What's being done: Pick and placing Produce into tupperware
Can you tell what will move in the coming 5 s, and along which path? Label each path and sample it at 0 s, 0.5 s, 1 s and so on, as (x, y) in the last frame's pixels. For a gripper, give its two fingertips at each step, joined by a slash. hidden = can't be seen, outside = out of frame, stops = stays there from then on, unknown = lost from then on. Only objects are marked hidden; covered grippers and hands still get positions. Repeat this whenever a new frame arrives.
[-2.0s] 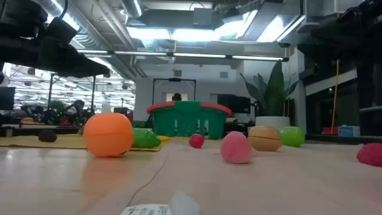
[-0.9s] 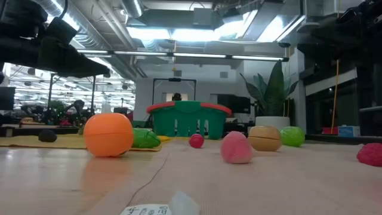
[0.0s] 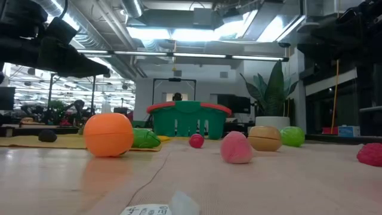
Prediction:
robot's left gripper: (109, 72)/(106, 70) (109, 72)/(106, 70) (109, 72)/(106, 70) (109, 72)/(106, 70) (109, 73)/(106, 69) (110, 61)/(106, 55) (113, 49)/(109, 44) (130, 58)/(128, 55) (139, 70)/(138, 69) stops
robot's right gripper: (312, 33)/(298, 47) (312, 33)/(298, 47) (312, 33)/(298, 47) (312, 33)/(298, 47) (312, 38)/(298, 48) (314, 46)/(299, 54) (297, 33)/(287, 41) (271, 40)/(266, 46) (268, 62)/(264, 67) (268, 83)/(263, 84) (286, 96)/(279, 100)

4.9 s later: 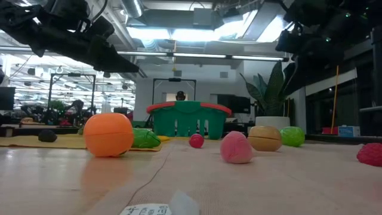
green toy cabbage: (292, 137) (292, 137) (292, 137) (292, 137) (292, 137) (292, 137) (282, 126) (266, 108) (255, 90) (252, 78) (245, 65)
robot's right gripper: (285, 94)/(279, 98) (289, 117)/(279, 117) (294, 135)/(284, 132) (293, 142)/(282, 139) (293, 143)/(283, 139) (291, 142)/(283, 139) (290, 142)/(284, 139) (274, 120)/(271, 119) (250, 93)/(251, 94) (251, 79)/(253, 82) (241, 60)/(241, 66)

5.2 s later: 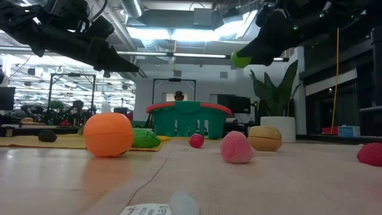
green toy cabbage: (241, 59) (238, 56) (226, 62) (206, 69) (197, 76) (197, 81) (196, 87) hidden hidden hidden (193, 129)
robot's right gripper: (237, 55)/(236, 62) (235, 53)/(234, 60) (222, 59)/(222, 64) (198, 69)/(201, 71) (192, 76)/(197, 76) (195, 80)/(197, 81) (194, 90)/(195, 90) (193, 106)/(194, 106) (192, 113)/(193, 112) (193, 115)/(194, 114) (191, 114)/(192, 112)

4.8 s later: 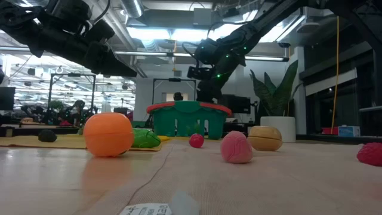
robot's left gripper: (136, 75)/(136, 75) (136, 75)/(136, 75) (137, 72)/(136, 72) (137, 72)/(136, 72) (136, 73)/(136, 72) (136, 73)/(136, 72) (127, 80)/(132, 80) (106, 80)/(113, 81) (97, 86)/(105, 87) (89, 103)/(99, 104) (88, 114)/(98, 116)
robot's right gripper: (191, 114)/(192, 112) (190, 100)/(192, 99) (198, 78)/(199, 80) (217, 54)/(218, 58) (240, 56)/(236, 61) (225, 79)/(224, 82) (221, 81)/(222, 83) stops

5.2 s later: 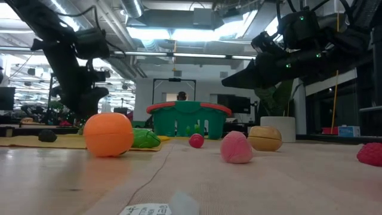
red toy strawberry: (87, 129) (87, 129) (87, 129) (87, 129) (87, 129) (90, 124) (100, 108) (112, 84) (124, 66) (130, 60) (138, 56)
robot's left gripper: (86, 119)/(95, 122) (83, 130)/(93, 132) (86, 131)/(96, 134) (86, 131)/(95, 134) (85, 132)/(90, 134) (87, 130)/(92, 131) (100, 114)/(104, 115) (110, 86)/(113, 84) (129, 66)/(126, 62) (130, 59)/(127, 56) (141, 58)/(139, 56)

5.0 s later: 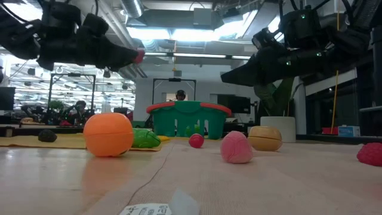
red toy strawberry: (138, 56) (162, 65) (181, 76) (181, 79) (180, 81) (180, 83) hidden hidden (181, 130) stops
robot's left gripper: (141, 58)/(139, 56) (165, 66)/(164, 64) (183, 77)/(182, 75) (185, 78)/(185, 77) (186, 83)/(186, 81) (179, 84)/(181, 82) (182, 104)/(183, 103) (181, 112)/(182, 112) (181, 112)/(183, 111) (183, 92)/(183, 90) (158, 69)/(157, 65)
robot's right gripper: (221, 78)/(221, 81) (221, 77)/(221, 82) (221, 78)/(221, 81) (221, 82)/(222, 82) (221, 82)/(221, 82) (222, 85)/(222, 86) stops

